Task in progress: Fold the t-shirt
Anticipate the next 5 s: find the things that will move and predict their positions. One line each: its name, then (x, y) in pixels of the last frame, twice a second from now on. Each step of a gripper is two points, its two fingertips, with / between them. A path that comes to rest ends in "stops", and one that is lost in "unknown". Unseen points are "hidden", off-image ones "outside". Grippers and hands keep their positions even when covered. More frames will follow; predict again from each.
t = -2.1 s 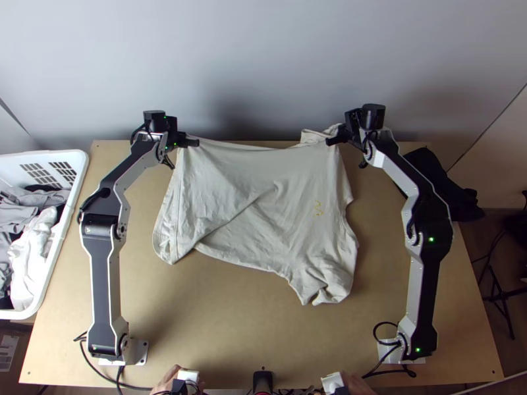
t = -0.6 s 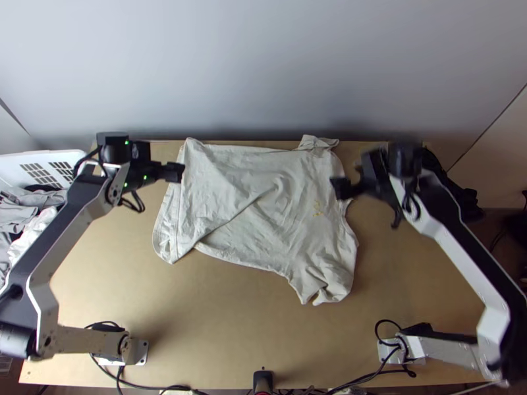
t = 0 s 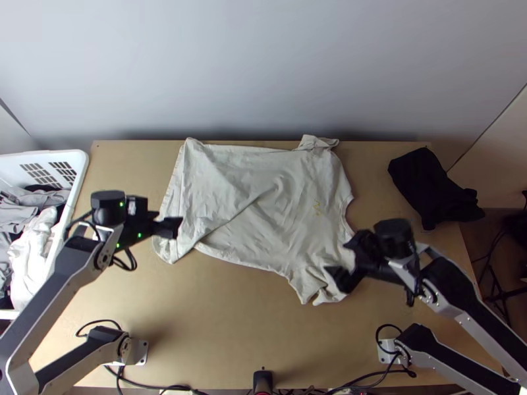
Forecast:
cream t-shirt: (265, 211) (265, 211) (265, 211) (267, 216) (271, 222) (272, 224) (273, 225) (273, 225) stops
robot's left gripper: (158, 215)/(183, 221) (153, 235)/(177, 241) (154, 229)/(178, 235) (154, 226)/(178, 231) (155, 224)/(179, 229) (169, 240)/(189, 246) (179, 246)/(193, 251) (180, 233)/(180, 233) (162, 215)/(172, 216) (150, 244)/(169, 248) (159, 265)/(177, 271)
robot's right gripper: (321, 271)/(343, 247) (309, 305)/(321, 276) (302, 303)/(313, 276) (306, 289)/(307, 284) (322, 306)/(323, 305) (328, 309)/(328, 308) (328, 307)/(328, 306) (331, 310)/(331, 309) (338, 317)/(338, 316) (336, 312)/(336, 311) (333, 305)/(333, 304)

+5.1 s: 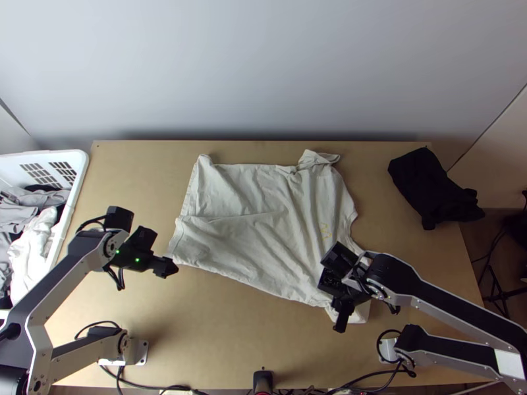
cream t-shirt: (274, 229) (274, 229) (273, 230) (266, 240) (265, 254) stops
robot's left gripper: (161, 266)/(178, 272) (161, 259)/(177, 264) (166, 271)/(166, 271) (144, 291)/(144, 291) (139, 308)/(142, 309) (142, 279)/(157, 286) (159, 200)/(177, 201) (173, 178)/(189, 178) (182, 185)/(192, 185) (188, 188)/(188, 188) (188, 186)/(188, 186)
robot's right gripper: (333, 304)/(333, 304) (333, 303)/(333, 303) (332, 301)/(333, 301) (341, 314)/(341, 313) (344, 332)/(344, 330) (327, 326)/(333, 296) (312, 282)/(326, 255) (311, 247)/(330, 227) (322, 192)/(343, 179) (313, 175)/(333, 164) (313, 175)/(329, 166)

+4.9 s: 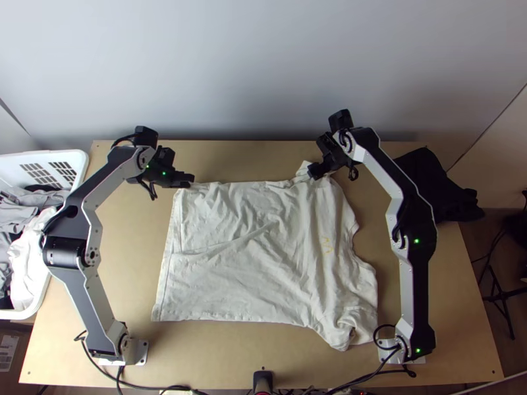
cream t-shirt: (267, 255) (267, 255) (266, 249) (262, 236) (256, 220) (254, 216) (254, 221) (255, 230) (255, 235) stops
robot's left gripper: (188, 187)/(188, 187) (187, 186)/(187, 186) (184, 177)/(184, 177) (171, 159)/(171, 159) (168, 145)/(168, 145) (167, 141)/(167, 141) (165, 153)/(165, 153) (161, 169)/(161, 169) (163, 188)/(163, 188) (164, 202)/(164, 202) (166, 213)/(166, 213)
robot's right gripper: (312, 175)/(329, 166) (320, 173)/(324, 170) (319, 158)/(319, 158) (319, 138)/(319, 138) (320, 129)/(320, 129) (321, 128)/(321, 128) (316, 143)/(316, 143) (316, 169)/(316, 169) (321, 198)/(321, 198) (321, 219)/(321, 219) (319, 236)/(319, 236)

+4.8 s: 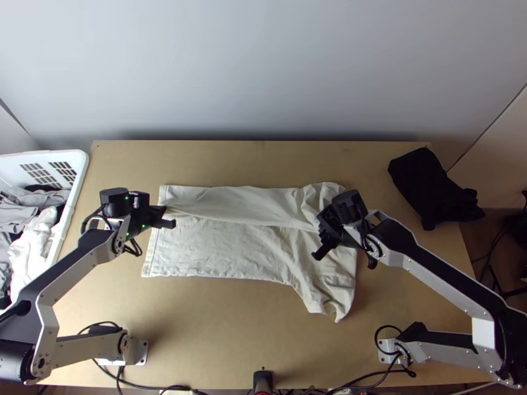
cream t-shirt: (256, 238) (256, 238) (256, 238) (256, 238) (256, 238) (256, 238) (257, 237) (257, 237) (258, 235) (256, 227) (257, 218)
robot's left gripper: (165, 208)/(165, 208) (167, 220)/(167, 220) (149, 225)/(170, 230) (137, 261)/(158, 266) (138, 274)/(153, 278) (150, 270)/(150, 270) (151, 260)/(151, 260) (151, 257)/(151, 257) (151, 251)/(151, 251) (147, 240)/(147, 240) (144, 220)/(144, 220)
robot's right gripper: (319, 231)/(319, 231) (318, 245)/(322, 241) (313, 250)/(335, 230) (321, 262)/(343, 240) (325, 276)/(346, 253) (326, 289)/(345, 263) (327, 318)/(337, 288) (322, 316)/(329, 290) (324, 292)/(325, 291) (330, 254)/(330, 254) (330, 214)/(330, 213)

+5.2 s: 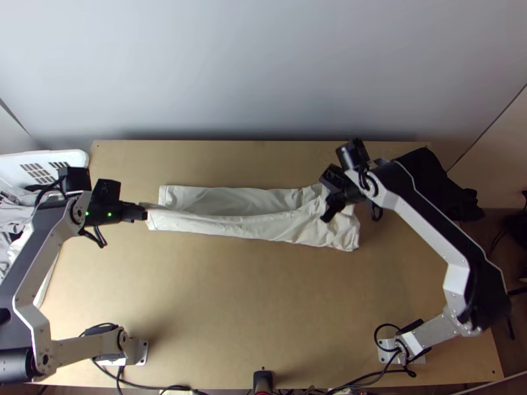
cream t-shirt: (257, 215) (256, 207) (257, 205) (257, 206) (257, 206) (257, 206) (257, 206) (259, 205) (271, 202) (283, 200) (293, 199)
robot's left gripper: (143, 210)/(143, 210) (144, 189)/(144, 189) (155, 183)/(155, 183) (153, 190)/(170, 190) (146, 198)/(167, 199) (153, 204)/(174, 205) (163, 209)/(177, 210) (176, 197)/(177, 197) (189, 177)/(190, 177) (220, 166)/(221, 167) (275, 174)/(276, 174)
robot's right gripper: (328, 200)/(328, 199) (327, 175)/(327, 175) (326, 175)/(326, 175) (316, 185)/(334, 171) (295, 186)/(316, 167) (287, 211)/(306, 191) (287, 217)/(305, 196) (288, 222)/(307, 203) (290, 227)/(308, 209) (301, 206)/(322, 188) (325, 209)/(350, 194)

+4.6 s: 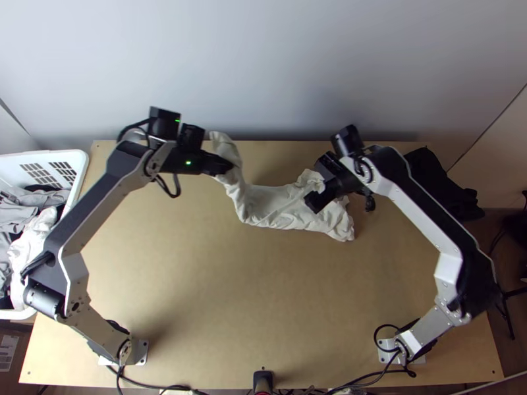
cream t-shirt: (285, 199) (295, 199) (302, 202) (304, 205) (305, 205) (305, 205) (306, 206) (306, 206) (306, 206) (306, 205) (319, 201)
robot's left gripper: (230, 167)/(231, 167) (285, 175)/(286, 176) (315, 192)/(315, 192) (311, 195)/(328, 206) (269, 193)/(288, 203) (258, 198)/(276, 209) (252, 200)/(270, 211) (249, 187)/(268, 200) (242, 181)/(262, 193) (238, 179)/(258, 192) (232, 176)/(253, 188)
robot's right gripper: (305, 204)/(327, 187) (329, 211)/(354, 196) (337, 213)/(364, 200) (341, 219)/(367, 206) (322, 209)/(347, 195) (293, 225)/(313, 209) (300, 239)/(321, 224) (299, 228)/(317, 206) (294, 236)/(307, 210) (301, 225)/(308, 212) (309, 200)/(311, 198)

